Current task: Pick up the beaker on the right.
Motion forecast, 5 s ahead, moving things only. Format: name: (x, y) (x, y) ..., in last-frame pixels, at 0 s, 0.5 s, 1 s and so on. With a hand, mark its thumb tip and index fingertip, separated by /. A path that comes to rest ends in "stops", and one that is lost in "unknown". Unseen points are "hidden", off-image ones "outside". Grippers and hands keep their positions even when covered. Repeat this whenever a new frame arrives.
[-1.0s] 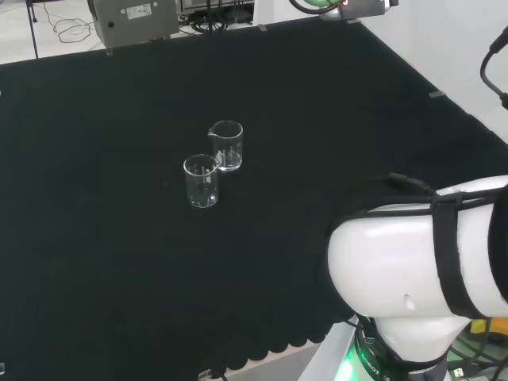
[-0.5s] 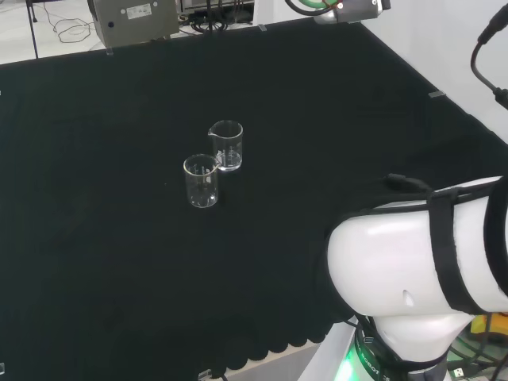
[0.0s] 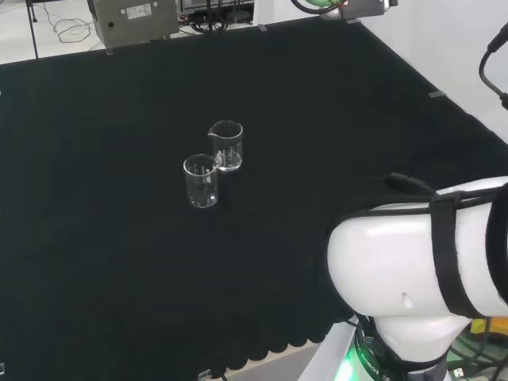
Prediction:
black and white robot hand: outside outside (254, 26)/(268, 2) (245, 58)/(258, 25) (254, 73)/(260, 29) (242, 105)/(243, 70) (234, 128)/(231, 93) (232, 138)/(226, 100) (227, 143)/(222, 104) (224, 148)/(220, 108) (221, 152)/(218, 112)

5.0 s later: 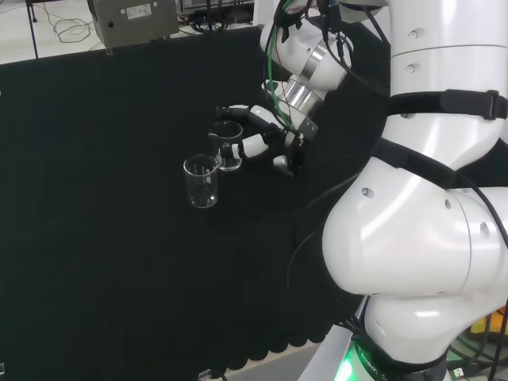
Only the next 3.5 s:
clear glass beaker: (227, 145) (226, 145) (226, 145) (228, 145) (231, 145) (237, 135) (245, 123) (249, 115)
black and white robot hand: (221, 152)/(218, 112) (219, 152)/(216, 116) (219, 151)/(216, 117) (218, 152)/(216, 124) (218, 153)/(215, 130) (224, 145)/(220, 122) (231, 135)/(227, 109) (236, 129)/(231, 102)

